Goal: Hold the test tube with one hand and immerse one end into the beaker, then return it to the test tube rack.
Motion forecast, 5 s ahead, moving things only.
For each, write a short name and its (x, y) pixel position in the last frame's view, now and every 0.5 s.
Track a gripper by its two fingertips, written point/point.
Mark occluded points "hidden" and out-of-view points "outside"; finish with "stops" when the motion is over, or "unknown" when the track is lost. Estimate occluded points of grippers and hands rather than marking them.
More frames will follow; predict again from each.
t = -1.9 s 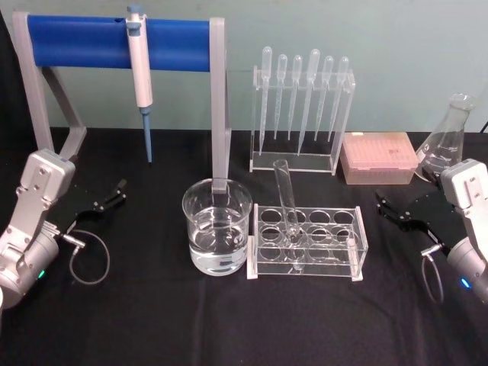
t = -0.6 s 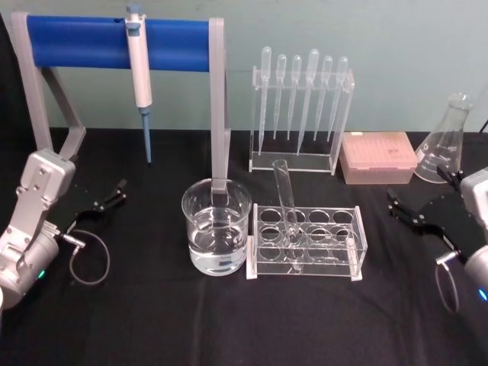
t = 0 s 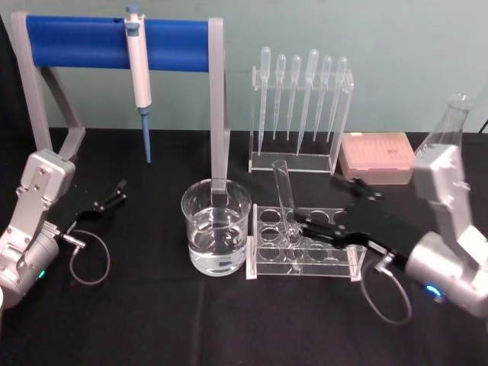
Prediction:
clear glass test tube: (289, 215) (289, 215) (289, 215) (293, 203) (299, 183) (302, 172) stops
robot's right gripper: (297, 216)/(332, 183) (263, 212)/(294, 179) (266, 203)/(287, 181) (278, 190)/(286, 182) (294, 157)/(303, 150) (295, 145)/(305, 138) stops

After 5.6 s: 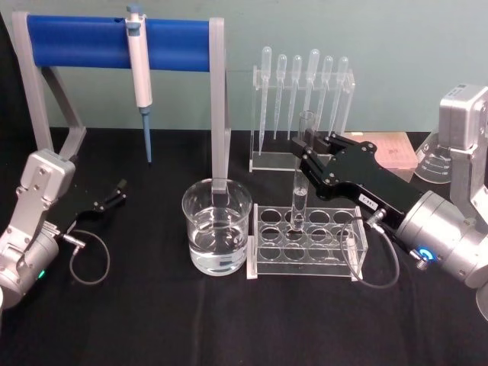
clear glass test tube: (302, 172) (302, 172) (302, 172) (274, 175) (246, 179) (218, 183) (218, 190) (218, 197) (218, 203) stops
robot's right gripper: (295, 147)/(305, 140) (295, 147)/(305, 140) (295, 147)/(305, 140) (285, 132)/(296, 124) (217, 113)/(227, 105) (207, 161)/(216, 152) (208, 183)/(217, 175) stops

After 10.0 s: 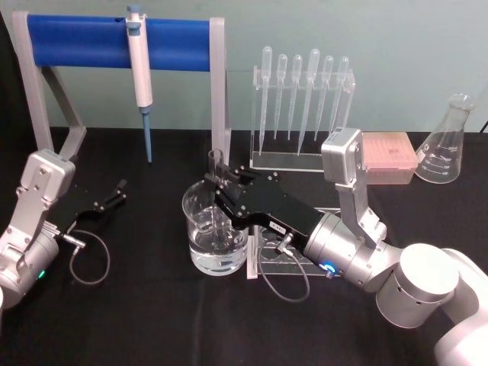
clear glass test tube: (218, 203) (218, 203) (218, 203) (218, 203) (218, 203) (218, 203) (218, 203) (218, 203) (218, 203) (232, 195) (266, 177)
robot's right gripper: (209, 182)/(217, 174) (208, 182)/(217, 174) (208, 182)/(217, 174) (208, 182)/(217, 174) (208, 182)/(217, 174) (208, 182)/(217, 174) (208, 182)/(217, 174) (209, 182)/(217, 174) (209, 182)/(217, 174) (204, 164)/(213, 156) (224, 100)/(234, 90)

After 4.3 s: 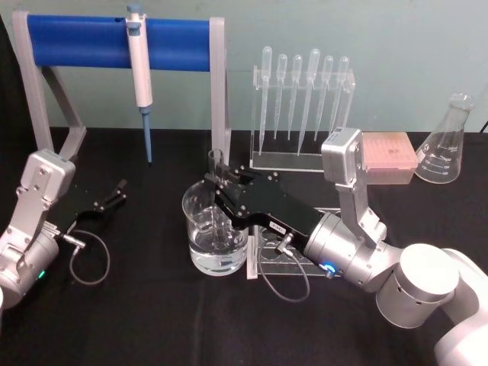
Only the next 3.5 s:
clear glass test tube: (218, 203) (252, 184) (286, 165) (304, 163) (299, 185) (295, 205) (290, 217) (288, 217)
robot's right gripper: (208, 182)/(217, 174) (205, 121)/(214, 112) (277, 105)/(288, 96) (298, 151)/(308, 143) (292, 166)/(301, 158) (286, 186)/(295, 178) (279, 199)/(288, 190) (307, 238)/(334, 216)

